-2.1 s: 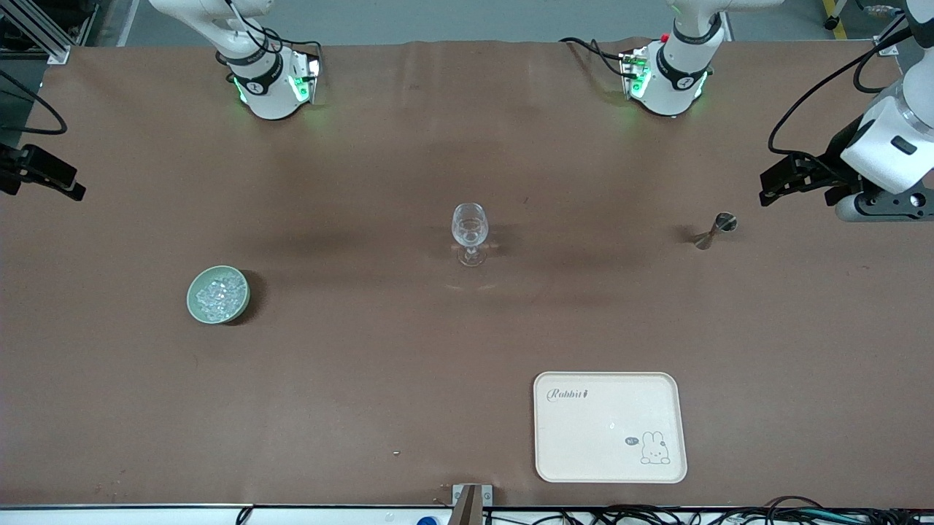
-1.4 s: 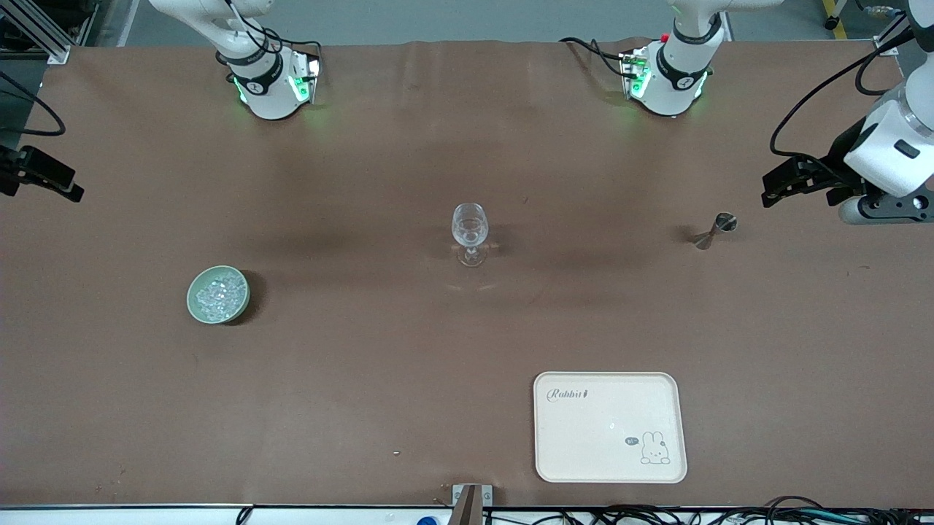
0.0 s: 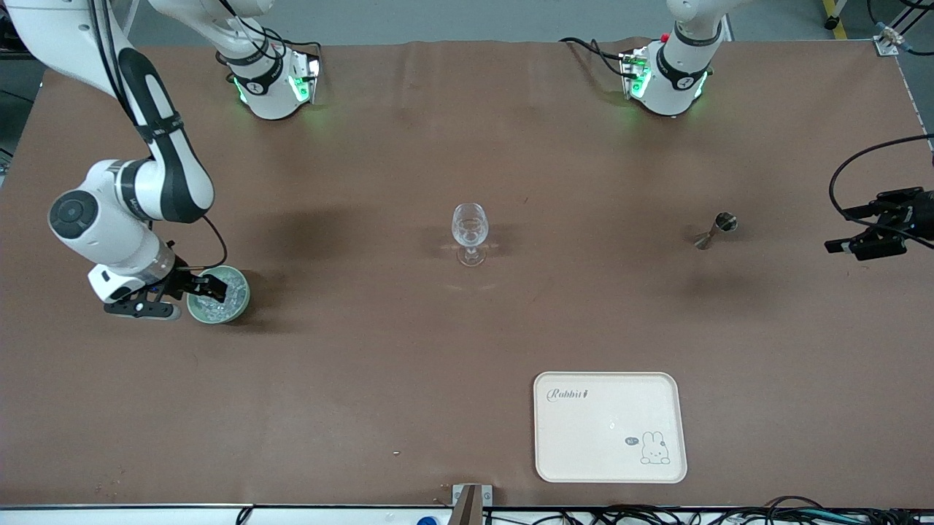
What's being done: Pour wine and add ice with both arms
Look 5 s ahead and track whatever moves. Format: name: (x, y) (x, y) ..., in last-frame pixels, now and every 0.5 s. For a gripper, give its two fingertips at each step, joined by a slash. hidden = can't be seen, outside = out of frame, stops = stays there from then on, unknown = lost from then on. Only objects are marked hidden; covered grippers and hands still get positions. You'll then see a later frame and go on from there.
clear ice cube: (223, 292) (223, 292) (223, 292) (223, 292) (223, 292) (211, 291) (146, 287) (61, 218) (35, 192) (47, 191) (48, 191)
robot's left gripper: (826, 248)/(841, 217) (812, 263)/(813, 225) (800, 258)/(798, 220) (775, 255)/(773, 219) (755, 251)/(751, 217) (726, 251)/(717, 219) (716, 253)/(706, 222) (716, 247)/(707, 222) (712, 244)/(706, 227) stops
robot's right gripper: (180, 295)/(220, 298) (201, 291)/(227, 293) (206, 289)/(229, 290) (209, 288)/(228, 290) (213, 289)/(224, 290) (206, 290)/(217, 291) (141, 283)/(153, 285) (55, 207)/(70, 209) (29, 180)/(45, 182) (46, 182)/(62, 184) (45, 182)/(61, 184)

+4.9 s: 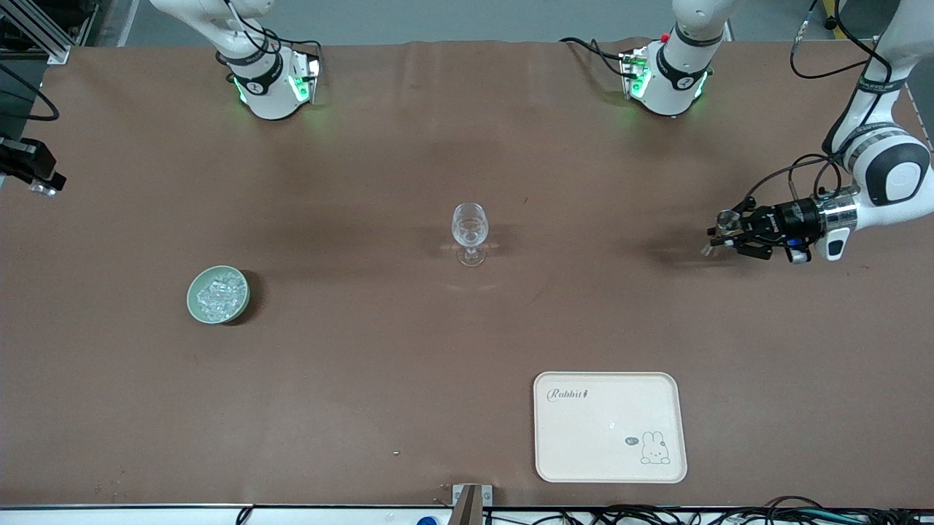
metal jigger: (718, 233) (656, 220) (569, 195) (519, 195) (497, 206) (491, 213) (487, 217) (483, 220) (489, 217) (536, 263) (595, 325)
clear ice cube: (48, 191) (48, 191) (48, 191) (48, 191) (48, 191) (48, 191) (48, 191) (48, 191) (51, 189) (148, 190) (277, 193)
robot's left gripper: (712, 243)/(709, 234) (645, 230)/(645, 220) (562, 207)/(565, 198) (512, 205)/(515, 196) (495, 225)/(497, 217) (497, 233)/(499, 224) (496, 236)/(499, 227) (493, 237)/(496, 229) (492, 235)/(494, 226) (533, 260)/(533, 249) (593, 343)/(589, 332)
robot's right gripper: (45, 182)/(61, 184) (45, 182)/(61, 184) (45, 182)/(61, 184) (45, 182)/(61, 184) (46, 182)/(62, 184) (46, 182)/(62, 184) (46, 182)/(62, 184) (46, 182)/(62, 184) (47, 181)/(63, 183) (92, 178)/(107, 181) (248, 179)/(262, 184)

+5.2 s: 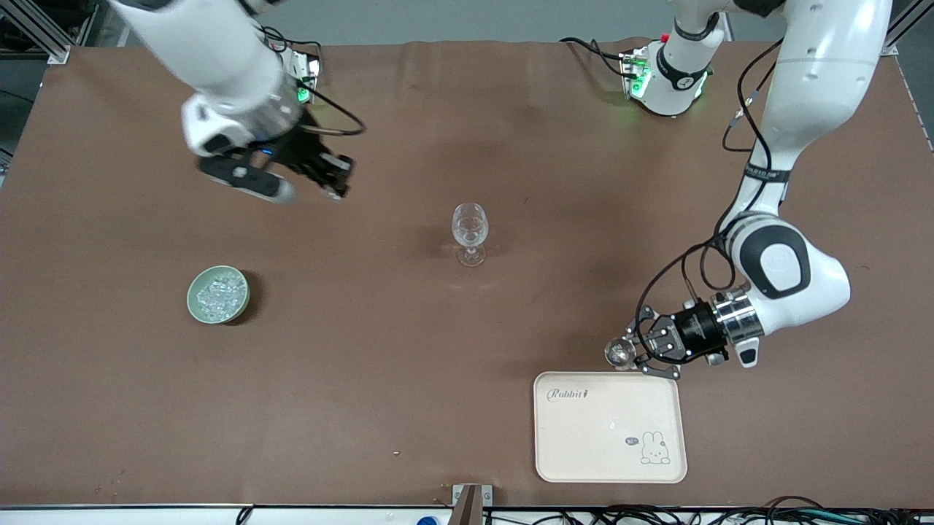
metal jigger: (622, 353) (629, 385) (638, 401) (644, 410) (649, 411) (649, 403) stops
clear ice cube: (334, 194) (419, 215) (467, 221) (472, 223) (473, 223) (473, 225) stops
robot's left gripper: (613, 364)/(609, 354) (620, 394)/(615, 384) (635, 412)/(629, 403) (637, 420)/(631, 411) (667, 435)/(646, 409) (704, 408)/(687, 366) (720, 397)/(724, 359) (764, 383)/(784, 350) (797, 337)/(849, 329) (773, 299)/(833, 304) (783, 255)/(845, 261)
robot's right gripper: (328, 188)/(341, 192) (420, 211)/(431, 215) (453, 212)/(463, 217) (460, 210)/(470, 215) (462, 211)/(472, 215) (460, 211)/(477, 218) (431, 220)/(468, 238) (260, 211)/(311, 235) (79, 209)/(141, 228) outside/(64, 198) outside/(39, 190)

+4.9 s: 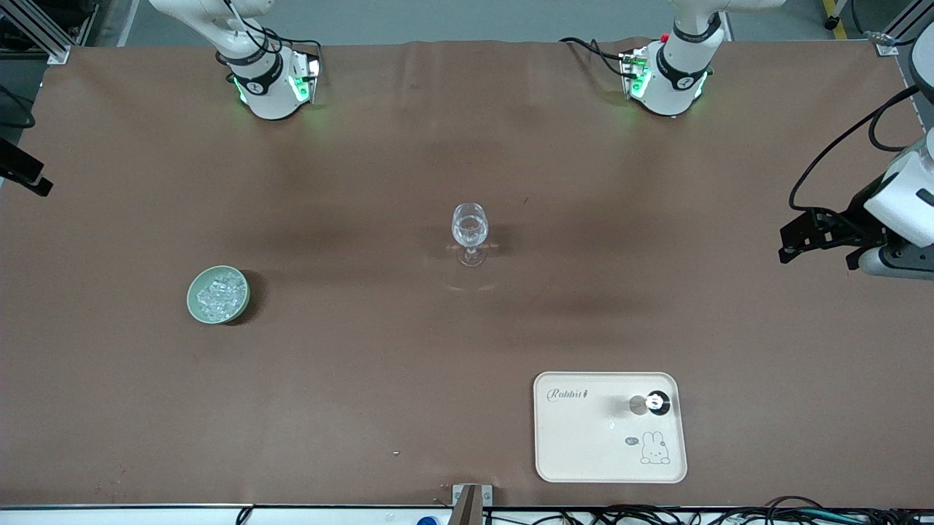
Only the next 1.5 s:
robot's left gripper: (783, 259)/(845, 265) (792, 234)/(854, 239) (789, 225)/(848, 230) (758, 224)/(816, 226)

